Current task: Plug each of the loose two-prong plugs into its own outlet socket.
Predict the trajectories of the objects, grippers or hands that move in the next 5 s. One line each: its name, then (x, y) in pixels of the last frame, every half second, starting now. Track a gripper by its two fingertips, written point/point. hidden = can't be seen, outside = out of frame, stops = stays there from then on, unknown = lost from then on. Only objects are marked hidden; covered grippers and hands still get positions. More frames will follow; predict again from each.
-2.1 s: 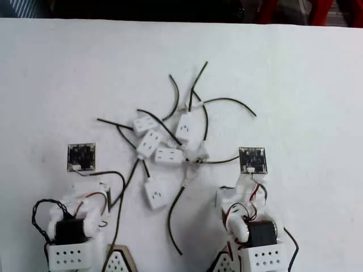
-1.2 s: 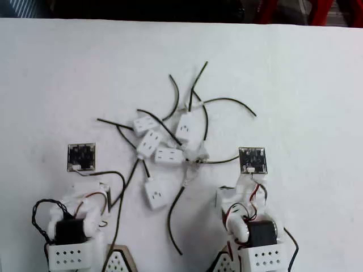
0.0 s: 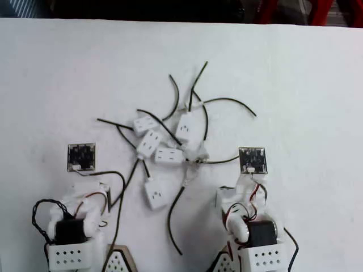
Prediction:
white two-prong plug with black cord: (202, 151) (202, 151) (202, 151) (202, 151) (202, 151) (203, 151) (204, 152) hidden (216, 157) (218, 158) (219, 159)
white two-prong plug with black cord: (191, 174) (191, 174) (191, 174) (191, 174) (191, 174) (191, 174) (189, 175) (187, 181) stops
white two-prong plug with black cord: (190, 153) (190, 153) (190, 153) (190, 153) (190, 153) (190, 153) (188, 156) (189, 161) stops
right gripper: (237, 185)/(242, 185) (240, 184)/(244, 184) (231, 164)/(236, 164) (221, 145)/(226, 144) (203, 133)/(214, 131) (199, 145)/(217, 142) (196, 154)/(214, 150) (200, 155)/(216, 151) (214, 150)/(228, 145) (213, 156)/(228, 151) (212, 161)/(228, 156)

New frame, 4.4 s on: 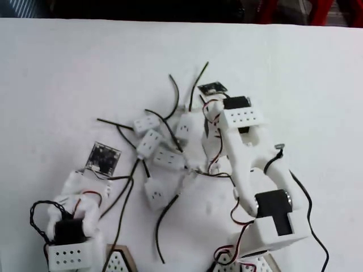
right gripper: (213, 155)/(228, 150) (212, 160)/(228, 155) (211, 165)/(228, 161) (212, 169)/(228, 164) (214, 166)/(230, 162) (216, 166)/(232, 162) (216, 164)/(231, 160) (217, 161)/(231, 158) (217, 165)/(232, 162) (218, 171)/(233, 167) (220, 178)/(234, 172)

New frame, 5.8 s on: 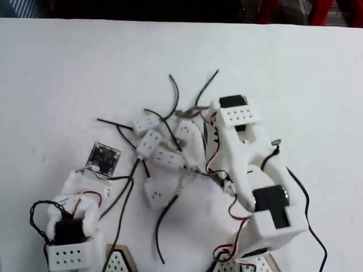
white two-prong plug with black cord: hidden hidden hidden (221, 179) (222, 180) (223, 180) (223, 181) hidden (218, 167) (209, 167) (197, 169)
right gripper: (223, 189)/(236, 181) (220, 202)/(232, 194) (220, 201)/(231, 192) (223, 179)/(235, 169) (225, 186)/(238, 178) (228, 193)/(241, 186) (230, 200)/(243, 193) (231, 201)/(244, 194) (223, 181)/(237, 174) (214, 173)/(229, 165) (212, 181)/(227, 174)

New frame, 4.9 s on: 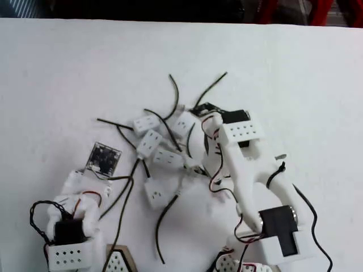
white two-prong plug with black cord: (197, 168) (199, 169) (206, 175) hidden hidden hidden (240, 170) (234, 168) (201, 160) (172, 158) (154, 163)
left gripper: (92, 178)/(97, 180) (92, 178)/(97, 180) (92, 178)/(97, 180) (92, 178)/(97, 180) (92, 178)/(97, 180) (92, 178)/(97, 180) (92, 178)/(97, 180) (91, 172)/(95, 173) (81, 142)/(85, 143) (88, 122)/(98, 123) (108, 116)/(129, 118)
right gripper: (211, 178)/(227, 171) (216, 193)/(229, 186) (217, 193)/(228, 187) (214, 196)/(224, 190) (211, 199)/(219, 193) (212, 201)/(220, 195) (228, 184)/(236, 178) (231, 170)/(240, 164) (196, 165)/(206, 158) (165, 163)/(175, 156) (148, 164)/(157, 158)

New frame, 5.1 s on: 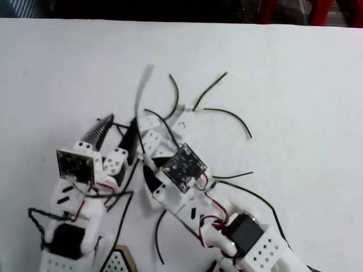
white two-prong plug with black cord: (150, 164) (152, 159) (193, 131) (195, 129) (196, 128) (196, 128) (196, 128) (196, 128) (195, 128) (195, 128) (170, 137)
white outlet socket with black cord: (149, 143) (149, 143) (149, 143) (149, 143) (148, 144) (147, 145) (145, 147) (143, 150) (141, 152) (139, 155) (139, 155)
white outlet socket with black cord: (155, 194) (155, 194) (155, 194) (155, 194) (158, 192) (162, 189) (167, 186) (166, 188) (165, 191) stops
left gripper: (112, 114)/(136, 117) (135, 130)/(157, 139) (112, 129)/(135, 136) (123, 139)/(146, 148) (129, 144)/(151, 154) (132, 145)/(152, 155) (134, 147)/(153, 156) (128, 146)/(147, 155) (121, 145)/(141, 154) (114, 144)/(135, 154) (98, 156)/(120, 162)
right gripper: (144, 164)/(153, 158) (150, 163)/(159, 154) (187, 127)/(200, 128) (189, 126)/(201, 128) (190, 126)/(202, 129) (190, 126)/(202, 129) (190, 126)/(202, 129) (190, 126)/(202, 129) (190, 126)/(202, 129) (189, 126)/(201, 129) (165, 137)/(175, 135)

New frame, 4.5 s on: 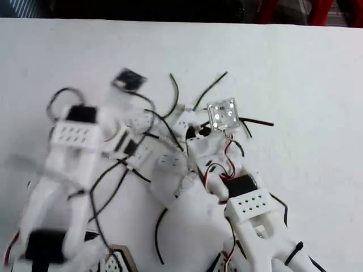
white two-prong plug with black cord: (195, 128) (170, 137) (145, 145) (139, 149) (140, 149) (141, 148) (140, 148) (140, 148) (140, 149) (140, 149) (159, 117)
white outlet socket with black cord: (139, 155) (139, 155) (139, 155) (139, 155) (139, 155) (140, 155) (140, 155) (140, 155) (140, 155) (141, 155) (157, 122)
left gripper: (114, 144)/(135, 154) (98, 156)/(120, 162) (82, 167)/(105, 170) (79, 169)/(102, 172) stops
right gripper: (189, 126)/(201, 129) (165, 137)/(175, 135) (142, 147)/(149, 142) (136, 151)/(144, 145) (137, 151)/(145, 145) (138, 151)/(145, 145) (137, 151)/(145, 145) (137, 151)/(145, 145) (138, 151)/(145, 145) (138, 152)/(145, 146) (156, 120)/(164, 115)

